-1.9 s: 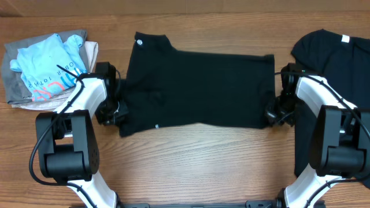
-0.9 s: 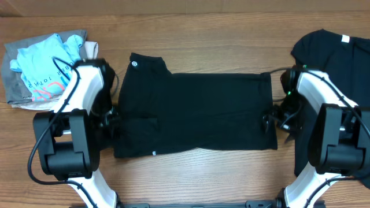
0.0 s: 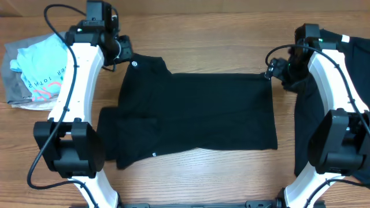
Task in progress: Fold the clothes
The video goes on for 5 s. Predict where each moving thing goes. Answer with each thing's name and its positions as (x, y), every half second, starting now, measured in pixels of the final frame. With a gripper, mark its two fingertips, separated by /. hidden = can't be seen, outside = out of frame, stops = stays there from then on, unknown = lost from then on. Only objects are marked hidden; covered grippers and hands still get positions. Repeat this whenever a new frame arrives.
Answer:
robot's left gripper: (119, 56)/(133, 53) (127, 55)/(143, 54) (129, 61)/(146, 60) (128, 61)/(147, 60) (128, 59)/(147, 58) (129, 60)/(147, 59) (129, 54)/(147, 54) (130, 56)/(148, 57) (126, 55)/(143, 56) (134, 58)/(140, 58) (136, 65)/(136, 65)
robot's right gripper: (266, 79)/(288, 88) (261, 75)/(281, 82) (256, 75)/(276, 74) (258, 77)/(273, 71) (260, 76)/(271, 70) (263, 78)/(266, 76) (263, 78)/(264, 77) (263, 78)/(264, 77) (263, 78)/(264, 77) (263, 79)/(264, 78) (257, 80)/(257, 80)

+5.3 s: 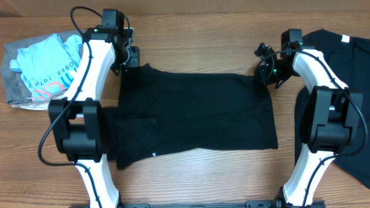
black T-shirt with small white logo: (190, 112) (190, 118) (189, 125) (189, 128) (188, 129) (188, 129) (188, 129) (188, 129) (188, 123) (186, 104) (186, 102)
robot's left gripper: (131, 65)/(131, 65) (128, 91)/(128, 91) (126, 107)/(126, 107) (127, 121)/(127, 121) (126, 144)/(126, 144) (120, 145)/(130, 144) (128, 117)/(129, 117) (144, 141)/(144, 141) (145, 138)/(145, 138) (145, 92)/(146, 92) (140, 98)/(140, 98)
robot's right gripper: (257, 82)/(257, 82) (270, 86)/(270, 86) (271, 100)/(271, 100) (273, 108)/(273, 108) (278, 115)/(278, 115) (271, 125)/(284, 129) (265, 113)/(265, 113) (235, 129)/(235, 129) (232, 128)/(232, 128) (225, 108)/(227, 108) (232, 110)/(237, 111)

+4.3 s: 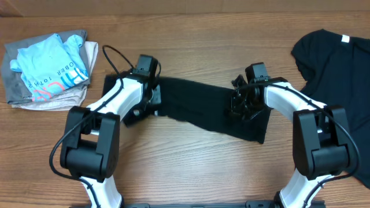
robot's left gripper: (148, 98)/(148, 98) (141, 98)/(141, 98) (138, 83)/(138, 83) (129, 85)/(132, 84) (106, 94)/(108, 93) (98, 94)/(113, 88) (80, 93)/(105, 78) stops
robot's right gripper: (227, 113)/(227, 113) (225, 108)/(230, 109) (242, 112)/(248, 112) (248, 124)/(254, 125) (261, 123)/(275, 127) (264, 95)/(278, 101) (191, 91)/(205, 87) (154, 106)/(166, 98) (154, 104)/(165, 98) (168, 104)/(180, 97) (163, 109)/(175, 100)

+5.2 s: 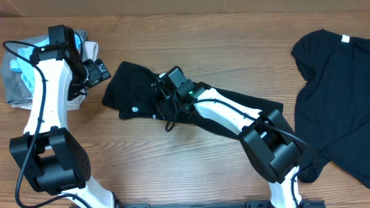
robot's right gripper: (160, 111)/(173, 102) (157, 112)/(169, 102) (150, 126)/(162, 116) (154, 103)/(169, 93) (185, 107)/(197, 102) (192, 115)/(204, 111) (192, 120)/(206, 118) (215, 111)/(229, 112) (222, 123)/(237, 124) (224, 121)/(240, 125) (221, 119)/(234, 127)

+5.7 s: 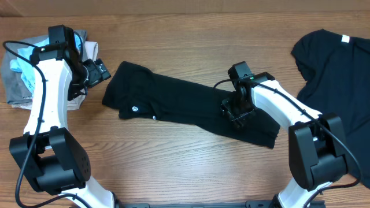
robot's right gripper: (226, 115)/(234, 123) (227, 114)/(235, 123) (228, 117)/(235, 124) (233, 125)/(237, 129) (229, 118)/(236, 126) (233, 121)/(233, 121) (231, 125)/(231, 125) (232, 121)/(236, 124) (255, 112)/(264, 117) (249, 99)/(258, 103) (164, 85)/(173, 82)

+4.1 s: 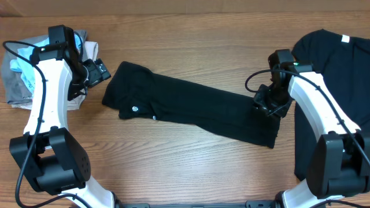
robot's right gripper: (256, 111)/(268, 116) (235, 92)/(244, 95) (155, 91)/(163, 87) (146, 103)/(154, 99) (145, 104)/(152, 99) (140, 108)/(147, 101) (144, 106)/(148, 102) (146, 101)/(146, 100) (147, 95)/(147, 95) (149, 92)/(149, 92) (153, 91)/(156, 88)

